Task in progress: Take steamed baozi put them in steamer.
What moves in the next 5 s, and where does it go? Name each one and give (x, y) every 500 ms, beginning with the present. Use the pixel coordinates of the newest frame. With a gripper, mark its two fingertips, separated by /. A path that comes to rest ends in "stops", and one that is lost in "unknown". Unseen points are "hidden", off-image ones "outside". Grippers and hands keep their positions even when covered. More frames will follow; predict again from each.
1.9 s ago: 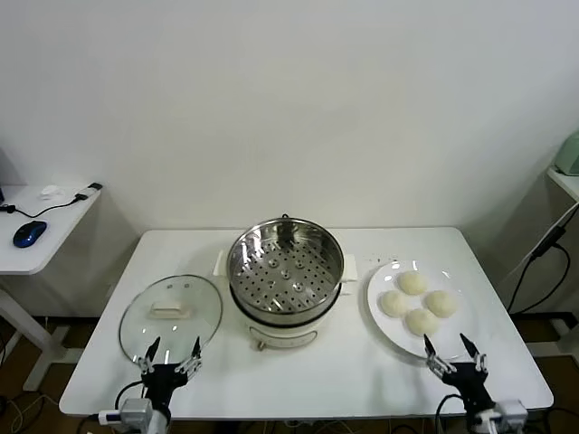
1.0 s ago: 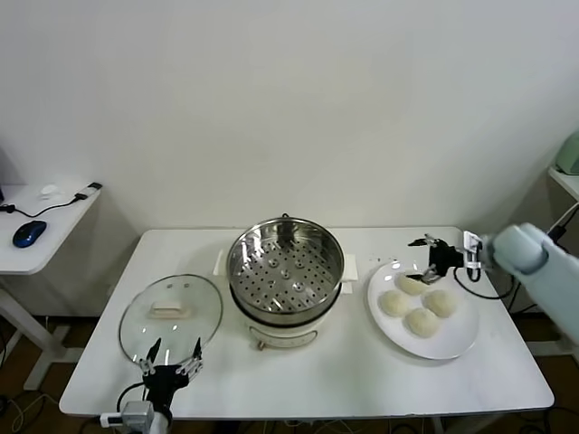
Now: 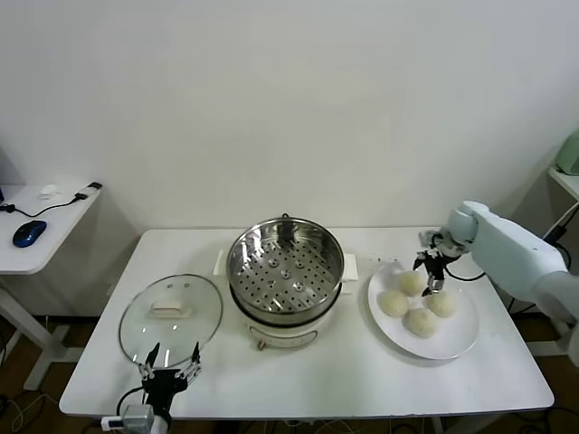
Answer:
white baozi: (412, 283) (409, 277) (402, 243) (321, 236) (292, 240) (285, 248) stops
white baozi: (394, 303) (394, 303) (394, 303) (394, 303) (394, 303) (394, 303) (394, 303) (394, 303) (394, 303) (394, 303) (394, 274)
robot's right gripper: (413, 268)/(419, 295) (411, 270)/(416, 291) (374, 208)/(384, 230) (294, 230)/(319, 242) (277, 240)/(302, 245) (272, 239)/(302, 247) (332, 209)/(365, 225) (403, 250)/(421, 280) (403, 281)/(411, 311) (395, 290)/(399, 315) (395, 254)/(399, 276)

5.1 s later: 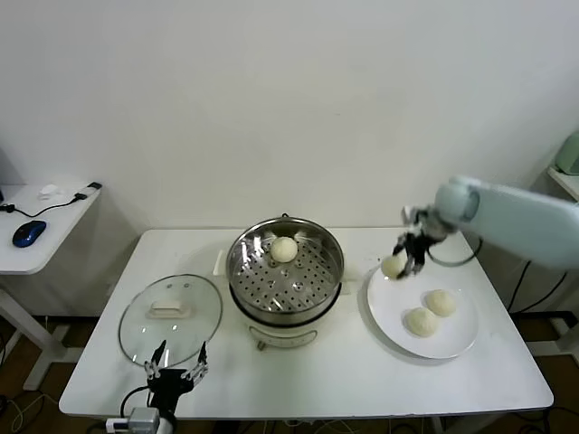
white baozi: (394, 267) (314, 232) (278, 246) (254, 272) stops
white baozi: (422, 322) (422, 322) (422, 322) (422, 322) (422, 322) (422, 322) (422, 322) (421, 318) (409, 302) (358, 301) (307, 300)
robot's right gripper: (391, 235)/(395, 258) (301, 216)/(304, 242) (265, 251)/(267, 276) (257, 255)/(258, 286) (332, 222)/(342, 252) (418, 274)/(430, 306) (425, 305)/(433, 337) (423, 310)/(428, 337) (402, 254)/(410, 277) (299, 245)/(324, 262) (276, 295)/(303, 301)

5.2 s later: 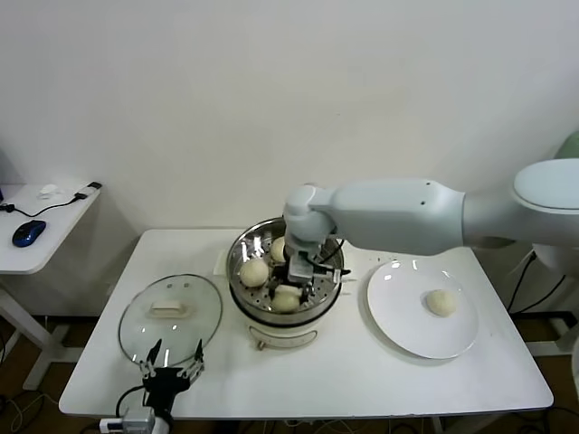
white baozi: (441, 303) (441, 303) (441, 303) (441, 303) (437, 297) (418, 270) (400, 243) (339, 234) (316, 253) (312, 267) (312, 267)
robot's left gripper: (161, 340)/(201, 339) (163, 338)/(203, 338) (164, 337)/(203, 337) (162, 337)/(201, 337) (161, 339)/(200, 338) (161, 339)/(201, 338) (164, 337)/(204, 337) (166, 334)/(205, 335) (166, 333)/(206, 334) (166, 331)/(206, 332) (167, 324)/(207, 326)
robot's right gripper: (271, 298)/(301, 303) (289, 257)/(324, 269) (415, 233)/(441, 260) (449, 276)/(463, 306) (445, 284)/(453, 313) (442, 292)/(447, 314) (419, 251)/(424, 271) (331, 221)/(336, 243) (324, 254)/(328, 276) (315, 252)/(319, 279) (319, 202)/(319, 233)

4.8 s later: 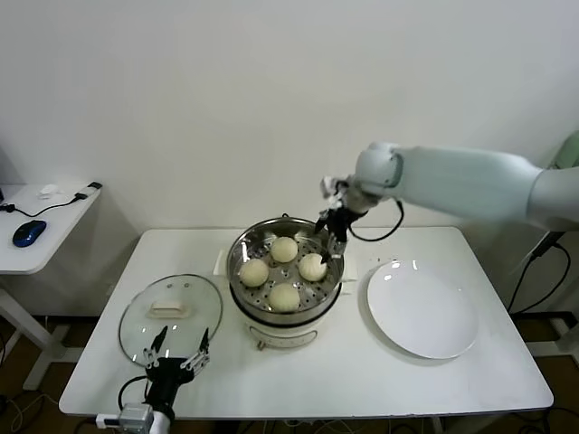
glass lid with cream handle: (171, 321) (171, 321) (171, 321) (171, 321) (171, 321) (171, 321) (170, 320) (162, 318) (155, 316) (192, 288) (230, 261)
robot's left gripper: (167, 327)/(207, 329) (167, 317)/(207, 320) (155, 306)/(196, 311) (134, 302)/(174, 311) (140, 309)/(161, 325) (154, 299)/(167, 317) (153, 289)/(162, 308) (158, 295)/(162, 303) (145, 292)/(146, 294) (120, 248)/(121, 250) (202, 226)/(203, 228)
robot's right gripper: (318, 231)/(323, 261) (350, 157)/(334, 184) (415, 191)/(386, 205) (441, 279)/(409, 284) (436, 308)/(403, 311) (441, 326)/(407, 329) (445, 337)/(411, 340) (443, 337)/(409, 340) (446, 330)/(411, 333) (448, 319)/(413, 323) (443, 313)/(408, 318)

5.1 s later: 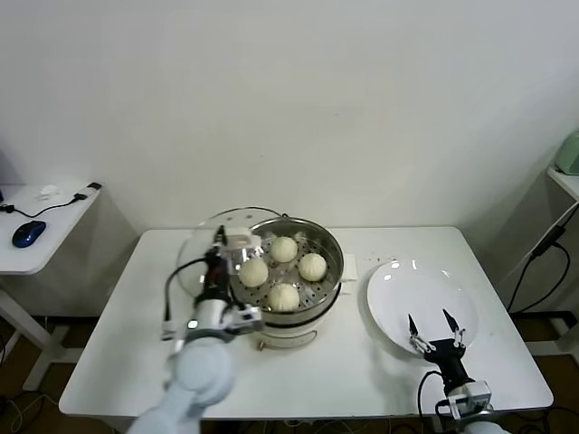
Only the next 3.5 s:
glass lid with cream handle: (237, 256) (281, 258) (290, 262) (285, 264) stops
robot's left gripper: (219, 226)/(220, 228) (273, 227)/(274, 230) (280, 234)/(281, 236) (276, 236)/(277, 238) (278, 237)/(278, 241) (279, 231)/(284, 250) (196, 239)/(225, 259) (157, 274)/(195, 283)

